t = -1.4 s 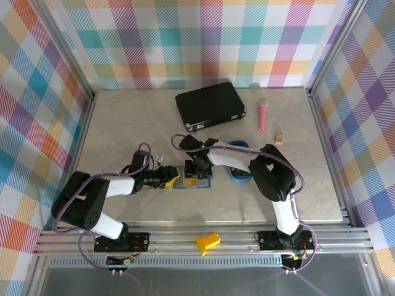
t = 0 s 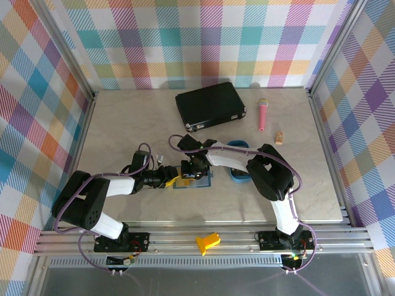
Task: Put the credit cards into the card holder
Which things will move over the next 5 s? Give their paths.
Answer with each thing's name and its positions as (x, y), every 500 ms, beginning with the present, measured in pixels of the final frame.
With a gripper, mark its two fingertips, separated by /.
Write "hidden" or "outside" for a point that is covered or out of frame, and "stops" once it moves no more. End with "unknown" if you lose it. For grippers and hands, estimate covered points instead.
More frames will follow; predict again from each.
robot's right gripper: (186, 178)/(190, 178) (187, 176)/(194, 176) (193, 171)/(202, 170) (195, 172)/(205, 171) (195, 172)/(206, 170) (192, 174)/(202, 174) (188, 174)/(198, 175) (185, 174)/(194, 175) (183, 174)/(192, 175) (181, 173)/(190, 175) (179, 173)/(188, 175)

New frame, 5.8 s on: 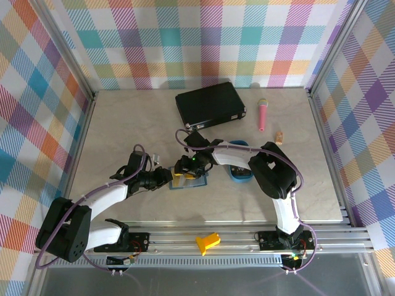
robot's left gripper: (171, 179)/(173, 177) (171, 179)/(173, 178) (173, 180)/(175, 178) (180, 184)/(183, 183) (179, 184)/(182, 183) (179, 183)/(182, 182) (176, 180)/(179, 179) (172, 181)/(175, 180) (171, 178)/(175, 177) (179, 169)/(186, 171) (187, 161)/(195, 174)
robot's right gripper: (177, 175)/(186, 177) (174, 172)/(182, 174) (171, 172)/(180, 174) (171, 172)/(179, 174) (175, 166)/(184, 167) (180, 171)/(190, 172) (171, 170)/(179, 170) (164, 169)/(171, 170) (185, 148)/(193, 143) (239, 149)/(248, 139) (243, 160)/(246, 146)

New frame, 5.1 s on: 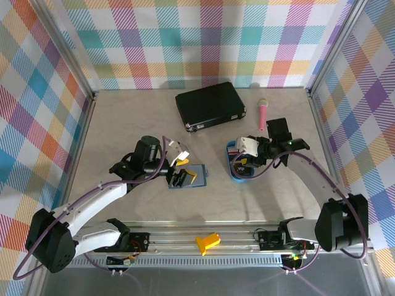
black credit card: (240, 168) (240, 168) (240, 168) (241, 169) (240, 169) (240, 169) (238, 163) (236, 157) (226, 136) (217, 136) (216, 137)
robot's left gripper: (189, 161)/(196, 175) (190, 167)/(196, 183) (190, 168)/(196, 184) (190, 168)/(196, 184) (191, 167)/(197, 183) (191, 167)/(197, 183) (191, 167)/(197, 183) (192, 165)/(198, 181) (194, 148)/(202, 149) (202, 148)/(204, 142) (210, 147)/(210, 143)
robot's right gripper: (244, 160)/(245, 146) (242, 169)/(238, 157) (241, 172)/(237, 160) (239, 175)/(235, 162) (237, 171)/(235, 161) (236, 165)/(235, 161) (238, 164)/(238, 164) (243, 157)/(243, 157) (233, 125)/(233, 125) (225, 131)/(225, 131) (218, 132)/(218, 132)

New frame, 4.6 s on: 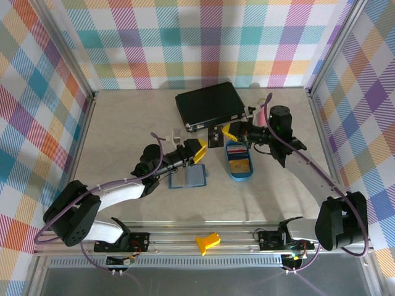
black credit card: (215, 137) (216, 137) (216, 137) (216, 138) (217, 139) (214, 145) (210, 153) (208, 156) stops
robot's left gripper: (205, 149)/(206, 144) (210, 146)/(210, 142) (208, 144)/(207, 140) (208, 147)/(207, 143) (214, 147)/(214, 146) (204, 151)/(204, 151) (204, 162)/(204, 162) (203, 161)/(203, 161) (203, 159)/(203, 159) (202, 158)/(203, 156) (181, 160)/(183, 155)
robot's right gripper: (223, 130)/(223, 131) (218, 133)/(218, 133) (221, 131)/(221, 131) (224, 132)/(224, 132) (224, 132)/(224, 132) (244, 133)/(246, 140) (228, 152)/(231, 158) (218, 154)/(220, 158) (210, 157)/(211, 159) (208, 154)/(208, 154) (211, 159)/(211, 159)

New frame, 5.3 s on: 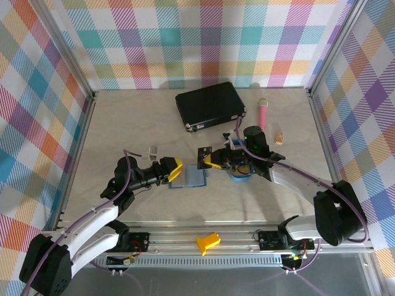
black credit card: (205, 158) (190, 157) (189, 157) (189, 156) (190, 157) (194, 167) (196, 170) (195, 172) (193, 173) stops
robot's left gripper: (180, 168)/(182, 163) (186, 166)/(186, 162) (186, 162)/(186, 162) (186, 162)/(186, 162) (184, 166)/(183, 159) (171, 181)/(178, 170) (169, 186)/(178, 175) (169, 187)/(177, 177) (168, 183)/(176, 175) stops
robot's right gripper: (206, 161)/(206, 161) (191, 160)/(191, 160) (190, 156)/(192, 159) (193, 155)/(194, 156) (196, 156)/(196, 156) (199, 166)/(199, 166) (200, 169)/(200, 169) (199, 174)/(199, 174) (196, 172)/(196, 172) stops

